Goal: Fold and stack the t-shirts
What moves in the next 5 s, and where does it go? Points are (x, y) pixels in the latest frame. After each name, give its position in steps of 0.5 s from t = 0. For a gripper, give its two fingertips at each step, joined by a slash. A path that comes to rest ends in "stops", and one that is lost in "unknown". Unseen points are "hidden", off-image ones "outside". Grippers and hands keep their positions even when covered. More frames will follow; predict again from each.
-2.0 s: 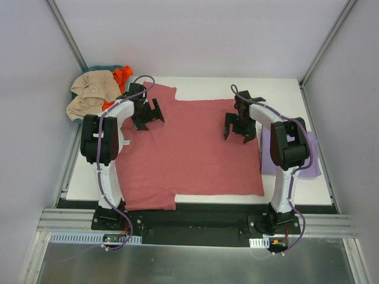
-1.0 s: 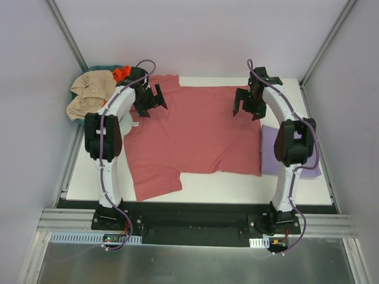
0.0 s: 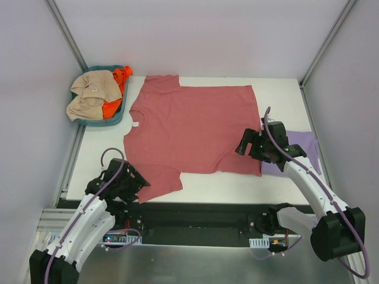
salmon-red t-shirt: (189, 134) (189, 134) (189, 134) (189, 133) (189, 133) (189, 133) (190, 137) (190, 135) (191, 125) (191, 121) (191, 120)
robot's left gripper: (138, 197)/(149, 185) (136, 204)/(146, 195) (147, 201)/(148, 200) (145, 178)/(146, 178) (140, 177)/(140, 176) (141, 178)/(141, 178) (132, 179)/(132, 179) (136, 165)/(136, 164) (141, 135)/(141, 135) (144, 115)/(144, 115) (140, 111)/(155, 101)
robot's right gripper: (237, 150)/(254, 155) (238, 152)/(256, 158) (237, 154)/(255, 159) (245, 168)/(263, 176) (251, 174)/(261, 181) (255, 170)/(258, 172) (256, 181)/(256, 181) (254, 175)/(254, 175) (256, 152)/(256, 152) (258, 141)/(258, 141) (255, 130)/(260, 133)

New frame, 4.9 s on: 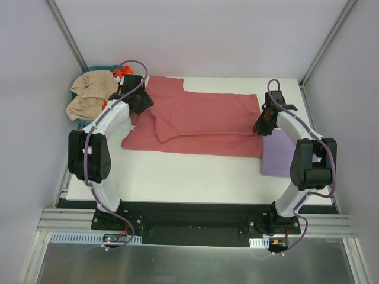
salmon-red t-shirt: (191, 120) (191, 120) (190, 125) (187, 134) (186, 144) stops
robot's left gripper: (143, 109)/(152, 104) (141, 118)/(157, 107) (141, 141)/(156, 131) (129, 164)/(145, 152) (130, 173)/(145, 161) (146, 172)/(156, 165) (149, 171)/(154, 167) (151, 170)/(153, 168) (152, 166)/(153, 166) (154, 159)/(155, 159) (164, 141)/(164, 140)
robot's right gripper: (255, 131)/(259, 133) (240, 130)/(258, 137) (224, 142)/(241, 146) (221, 158)/(238, 162) (223, 169)/(241, 173) (223, 170)/(242, 174) (224, 171)/(242, 175) (224, 171)/(243, 175) (225, 172)/(244, 175) (226, 172)/(245, 176) (228, 172)/(247, 175)

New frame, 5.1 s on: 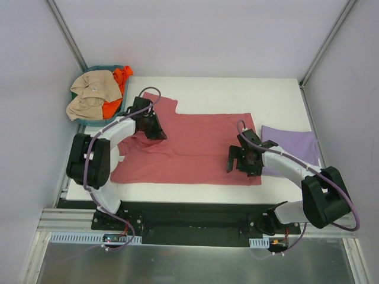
salmon-red t-shirt: (186, 144) (186, 144) (186, 144) (186, 147) (185, 150) (184, 155) (184, 156) stops
robot's left gripper: (167, 137)/(167, 137) (170, 131)/(185, 126) (148, 144)/(166, 138) (135, 167)/(153, 158) (132, 177)/(148, 166) (129, 182)/(145, 168) (127, 167)/(142, 153) (134, 106)/(152, 98) (141, 95)/(157, 92) (147, 102)/(157, 101) (147, 108)/(155, 108)
robot's right gripper: (229, 171)/(247, 175) (230, 171)/(249, 175) (230, 170)/(249, 173) (228, 170)/(247, 171) (228, 173)/(246, 175) (228, 178)/(246, 183) (231, 167)/(250, 171) (242, 152)/(263, 157) (242, 161)/(262, 163) stops

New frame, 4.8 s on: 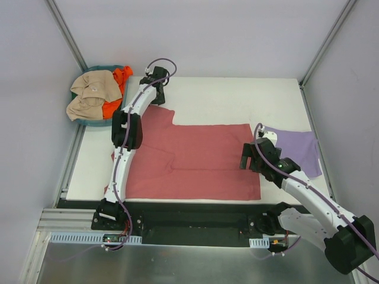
salmon-red t-shirt: (184, 158) (184, 158) (184, 158) (184, 158) (184, 158) (184, 158) (184, 161) (184, 163) (184, 168) (184, 170) (184, 172)
robot's left gripper: (149, 106)/(157, 105) (148, 110)/(150, 110) (149, 110)/(149, 110) (150, 110)/(150, 110) (150, 110)/(151, 109) (150, 110)/(151, 109) (148, 115)/(148, 115) (142, 129)/(142, 129) (137, 148)/(137, 148) (133, 156)/(133, 156) (132, 168)/(133, 168)
robot's right gripper: (244, 162)/(265, 165) (245, 161)/(266, 164) (243, 146)/(264, 151) (239, 116)/(254, 121) (243, 122)/(253, 124) (247, 125)/(249, 126) (248, 128)/(248, 128) (249, 135)/(249, 135) (252, 141)/(252, 141) (253, 145)/(253, 145) (252, 150)/(252, 150)

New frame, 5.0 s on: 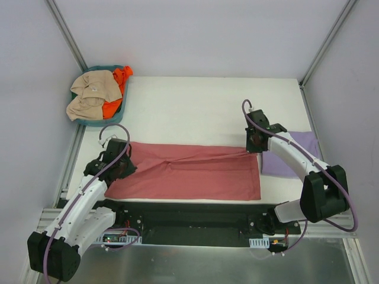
salmon-red t-shirt: (184, 172) (184, 172) (184, 172) (186, 172) (187, 172) (187, 172) (187, 172) (187, 168) (190, 159) (192, 151) (192, 149)
robot's left gripper: (133, 170)/(133, 169) (130, 179)/(140, 173) (136, 168)/(155, 159) (146, 173)/(164, 165) (159, 175)/(176, 172) (162, 178)/(180, 178) (147, 164)/(164, 155) (148, 156)/(165, 146) (165, 125)/(181, 116) (183, 107)/(196, 98) (173, 114)/(188, 107)
robot's right gripper: (252, 151)/(252, 151) (245, 159)/(262, 160) (234, 163)/(253, 162) (236, 164)/(254, 163) (236, 165)/(255, 164) (237, 164)/(256, 163) (230, 167)/(248, 168) (233, 170)/(251, 172) (219, 183)/(236, 184) (181, 207)/(197, 199) (193, 186)/(210, 179)

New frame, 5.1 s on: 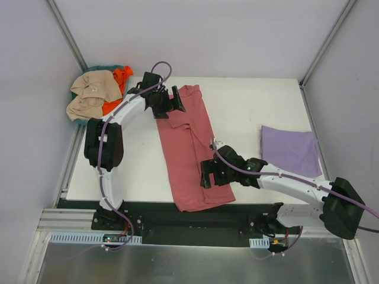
salmon-red t-shirt: (192, 149) (190, 144) (189, 140) (189, 140) (189, 140) (189, 140) (189, 140) (189, 140) (189, 141) (192, 150) (194, 140)
robot's left gripper: (170, 117)/(185, 110) (172, 119)/(186, 111) (179, 110)/(191, 101) (157, 117)/(173, 112) (150, 185)/(166, 180) (158, 190)/(162, 188) (161, 190)/(162, 189) (160, 190)/(160, 189) (158, 190)/(158, 190) (155, 195)/(155, 195) (160, 166)/(161, 165)
robot's right gripper: (201, 184)/(218, 179) (196, 190)/(213, 187) (190, 190)/(205, 184) (207, 175)/(222, 166) (207, 196)/(219, 184) (209, 196)/(222, 183) (209, 202)/(220, 188) (204, 202)/(210, 190) (204, 197)/(205, 195) (202, 213)/(202, 213) (210, 178)/(210, 178)

